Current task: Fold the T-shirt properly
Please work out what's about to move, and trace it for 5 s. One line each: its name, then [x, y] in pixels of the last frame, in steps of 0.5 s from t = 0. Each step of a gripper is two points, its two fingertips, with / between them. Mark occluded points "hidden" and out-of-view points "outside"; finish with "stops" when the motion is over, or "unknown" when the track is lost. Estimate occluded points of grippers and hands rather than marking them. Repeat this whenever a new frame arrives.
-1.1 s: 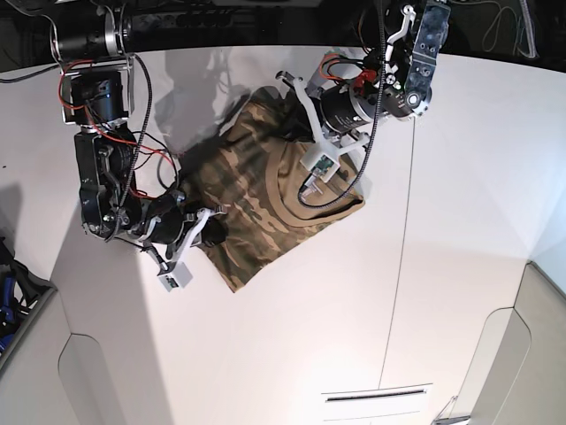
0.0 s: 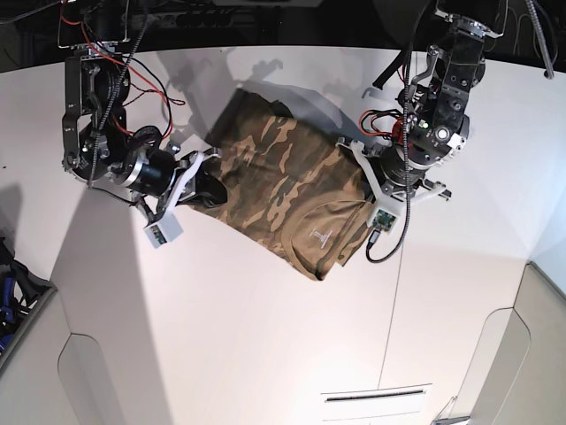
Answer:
camouflage T-shirt: [287, 184] [292, 190] [300, 194] [320, 192] [319, 190] [318, 191] [318, 196] stops
robot's left gripper: [362, 199]/[355, 196] [359, 177]/[353, 173] [361, 211]/[354, 208] [370, 234]/[364, 232] [369, 233]/[366, 232] [375, 227]/[373, 227] [349, 250]/[348, 249] [379, 264]/[378, 264] [413, 179]/[412, 179] [429, 69]/[428, 69] outside
robot's right gripper: [220, 202]/[219, 202] [208, 213]/[208, 213] [236, 177]/[236, 177] [277, 156]/[277, 156] [276, 152]/[275, 152] [254, 168]/[253, 168] [262, 169]/[261, 169] [226, 180]/[225, 180] [191, 134]/[191, 134] [173, 34]/[173, 35] outside

